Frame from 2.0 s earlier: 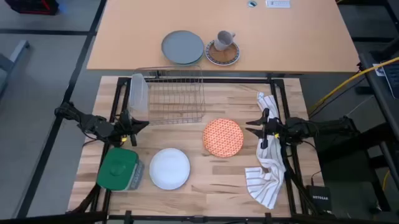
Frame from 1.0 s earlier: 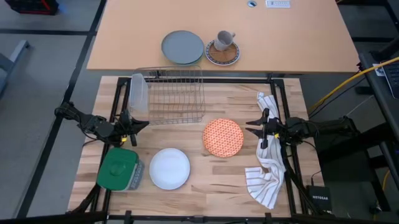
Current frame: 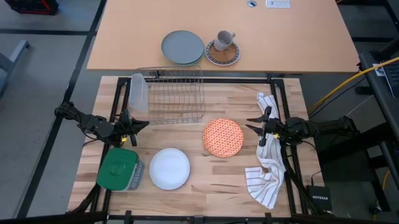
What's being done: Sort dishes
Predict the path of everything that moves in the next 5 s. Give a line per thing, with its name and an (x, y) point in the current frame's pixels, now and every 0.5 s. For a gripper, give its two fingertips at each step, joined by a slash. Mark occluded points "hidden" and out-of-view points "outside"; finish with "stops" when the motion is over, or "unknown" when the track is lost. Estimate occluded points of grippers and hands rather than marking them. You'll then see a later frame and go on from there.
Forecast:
robot's right gripper: (246, 125)/(247, 120) (246, 126)/(247, 121) (251, 123)/(250, 119) (248, 119)/(247, 117) (240, 119)/(240, 117) (239, 119)/(239, 116) (238, 119)/(240, 114) (233, 125)/(237, 118) (238, 130)/(244, 127) (237, 130)/(244, 128) (235, 131)/(242, 129)

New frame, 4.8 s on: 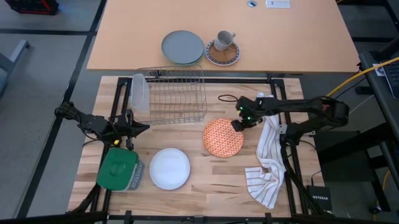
orange patterned plate: (223, 138) (222, 138) (220, 139) (214, 140) (210, 142) (209, 146) (207, 150) (197, 135) (196, 89) (198, 78) (201, 76)
robot's right gripper: (235, 130)/(242, 128) (232, 135)/(238, 133) (232, 134)/(236, 133) (226, 131)/(227, 131) (225, 134)/(225, 134) (225, 137)/(225, 137) (221, 137)/(221, 137) (211, 125)/(211, 125) (214, 83)/(215, 83) (217, 76)/(217, 76) (216, 77)/(216, 77)

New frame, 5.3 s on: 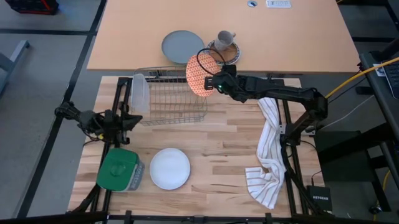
orange patterned plate: (203, 75) (202, 78) (202, 80) (201, 82) (198, 84) (190, 83) (185, 83) (180, 83) (176, 84) (176, 87) (176, 89)
robot's left gripper: (142, 117)/(142, 117) (145, 115)/(145, 115) (146, 116)/(146, 116) (164, 111)/(165, 111) (189, 114)/(189, 114) (187, 105)/(190, 112) (184, 100)/(186, 107) (181, 99)/(183, 105) (177, 95)/(179, 100) (177, 97)/(177, 97) (177, 98)/(177, 99)
robot's right gripper: (218, 75)/(218, 75) (216, 79)/(216, 79) (215, 81)/(215, 81) (215, 81)/(215, 81) (213, 83)/(213, 83) (206, 82)/(206, 82) (202, 81)/(202, 81) (198, 83)/(198, 83) (195, 85)/(195, 85) (194, 87)/(195, 87) (195, 82)/(199, 82)

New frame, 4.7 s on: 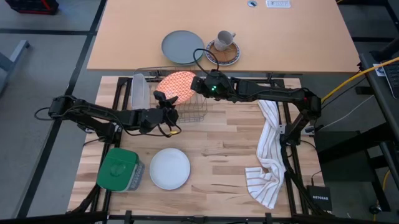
orange patterned plate: (176, 88) (175, 89) (182, 86) (188, 88) (190, 89) (191, 90) (192, 91) (190, 90) stops
robot's left gripper: (177, 97)/(178, 98) (176, 98)/(177, 99) (179, 93)/(180, 93) (186, 89)/(186, 89) (188, 88)/(189, 88) (190, 90)/(191, 90) (191, 91)/(192, 91) (189, 89)/(190, 89) stops
robot's right gripper: (193, 86)/(196, 88) (199, 77)/(204, 77) (218, 71)/(223, 69) (232, 73)/(236, 70) (234, 74)/(238, 71) (229, 83)/(233, 80) (219, 97)/(222, 94) (209, 107)/(212, 105) (202, 113)/(205, 110) (200, 116)/(202, 113) (199, 115)/(201, 112)

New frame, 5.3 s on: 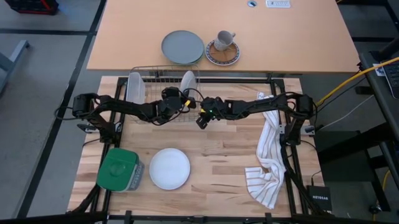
robot's left gripper: (187, 90)/(189, 91) (189, 91)/(192, 91) (191, 89)/(195, 90) (193, 93)/(198, 96) (195, 97)/(200, 101) (193, 102)/(196, 108) (183, 122)/(185, 129) (175, 144)/(175, 151) (172, 144)/(172, 150) (171, 146)/(171, 152) (172, 148)/(173, 148)
robot's right gripper: (199, 114)/(202, 111) (199, 114)/(202, 111) (199, 114)/(202, 112) (201, 116)/(204, 113) (207, 118)/(210, 116) (209, 123)/(211, 120) (207, 138)/(209, 135) (203, 154)/(205, 150) (198, 158)/(199, 154) stops

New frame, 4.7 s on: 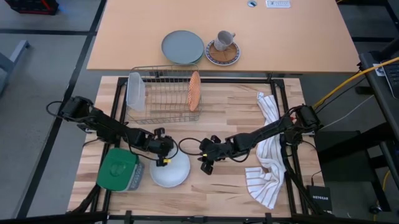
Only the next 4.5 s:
white plate: (170, 167) (174, 167) (179, 167) (176, 173) (181, 171) (184, 170) (183, 162) (179, 142) (176, 122) (175, 116)
robot's left gripper: (171, 146)/(171, 149) (175, 146)/(175, 146) (182, 143)/(182, 143) (183, 152)/(183, 152) (186, 150)/(186, 150) (188, 149)/(188, 149) (186, 143)/(186, 143) (176, 123)/(176, 123) (166, 101)/(166, 101) (167, 95)/(167, 95)
robot's right gripper: (198, 158)/(199, 154) (198, 158)/(199, 154) (198, 158)/(199, 154) (198, 158)/(200, 154) (196, 157)/(197, 153) (197, 158)/(198, 154) (197, 155)/(198, 151) (201, 145)/(203, 140) (200, 139)/(202, 134) (199, 112)/(203, 108)

